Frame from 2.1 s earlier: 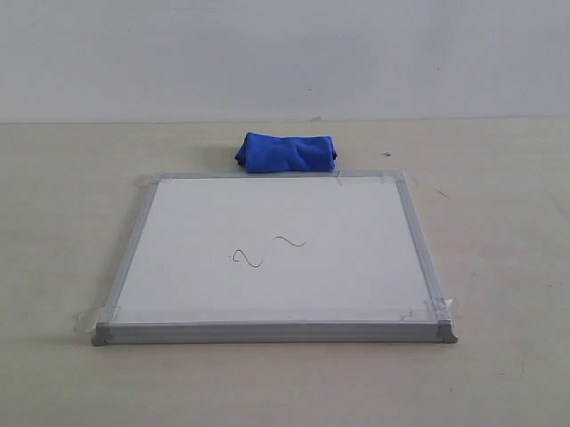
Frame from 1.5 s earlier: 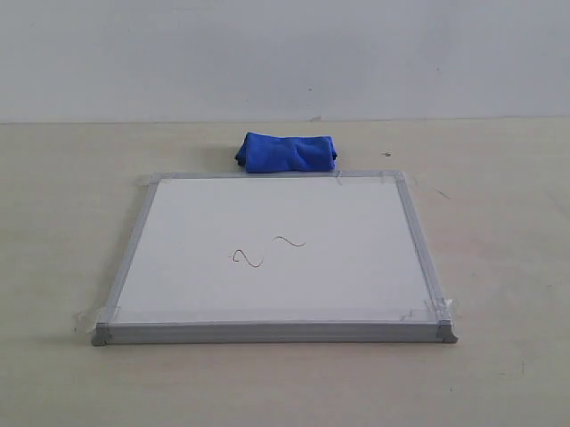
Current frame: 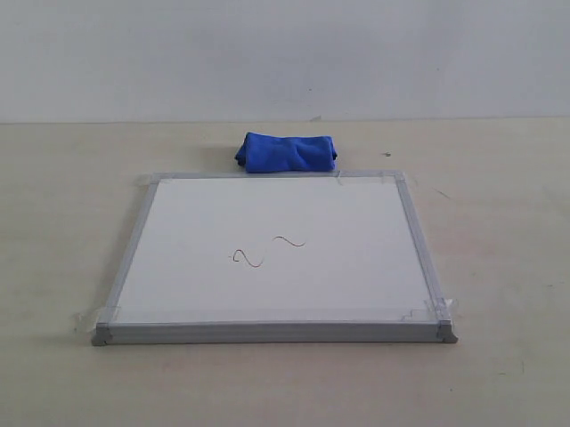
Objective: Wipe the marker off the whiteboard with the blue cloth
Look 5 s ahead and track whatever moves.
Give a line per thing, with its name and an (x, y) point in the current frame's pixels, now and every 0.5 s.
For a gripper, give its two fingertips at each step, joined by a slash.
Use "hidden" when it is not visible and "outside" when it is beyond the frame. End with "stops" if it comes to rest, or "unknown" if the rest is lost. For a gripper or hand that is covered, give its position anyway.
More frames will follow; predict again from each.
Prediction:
blue cloth: (287, 153) (287, 153) (287, 153) (287, 153) (287, 153) (287, 153) (293, 140) (305, 109) (322, 117) (336, 180) (302, 236)
robot's right gripper: outside (355, 75)/(356, 75) (303, 99)/(304, 99) (292, 124)/(295, 121) (272, 164)/(307, 128) (268, 170)/(306, 134) (287, 159)/(293, 154) (303, 116)/(310, 111) (318, 121)/(326, 117) (347, 177)/(356, 172) (294, 246)/(303, 241)

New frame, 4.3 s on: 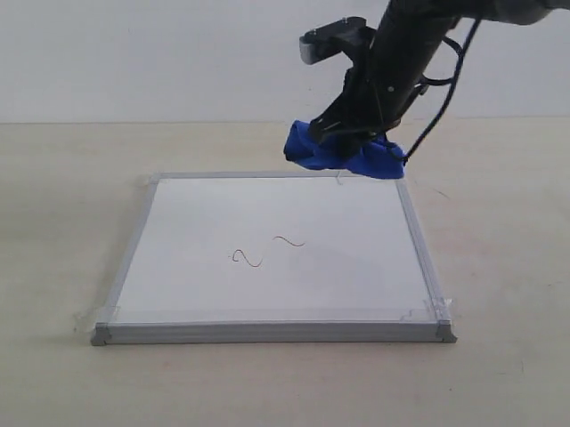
blue cloth: (344, 151) (325, 222) (266, 257) (321, 216) (269, 249) (279, 227) (259, 238) (255, 239) (285, 209) (246, 235) (208, 262)
robot's right gripper: (337, 153)/(346, 148) (323, 222)/(332, 217) (263, 264)/(272, 257) (317, 219)/(325, 215) (270, 260)/(277, 253) (280, 229)/(288, 223) (233, 266)/(240, 259) (315, 218)/(322, 213) (277, 218)/(285, 214) (226, 251)/(234, 244) (239, 254)/(246, 248)

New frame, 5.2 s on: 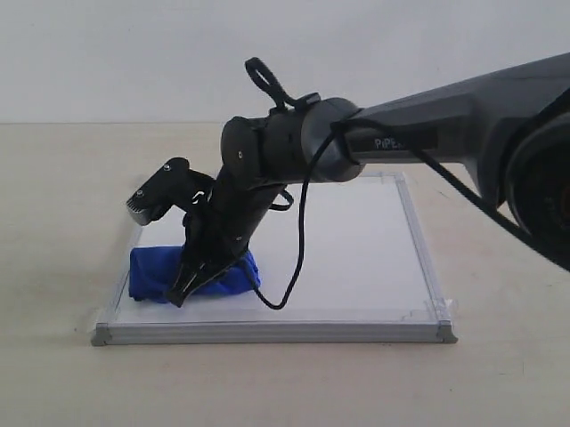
blue cloth: (192, 272) (303, 221) (427, 189) (435, 206) (443, 223) (448, 233) (450, 233) (457, 233) (457, 234) (450, 231) (449, 230)
robot's right gripper: (194, 283)/(200, 275) (301, 214)/(309, 210) (415, 189)/(425, 189) (450, 213)/(462, 215) (440, 221)/(458, 225) (417, 211)/(474, 219) (423, 215)/(473, 199) (455, 225)/(456, 225) (447, 220)/(448, 221) (418, 216)/(473, 225) (408, 178)/(502, 166)

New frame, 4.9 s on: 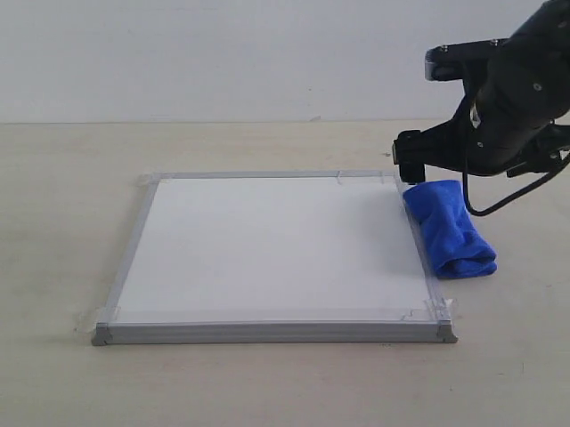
robot's right gripper: (412, 177)/(504, 170) (471, 181)/(529, 167) (467, 195)/(467, 195) (492, 253)/(492, 253) (440, 235)/(440, 235) (568, 174)/(568, 174) outside outside outside stops

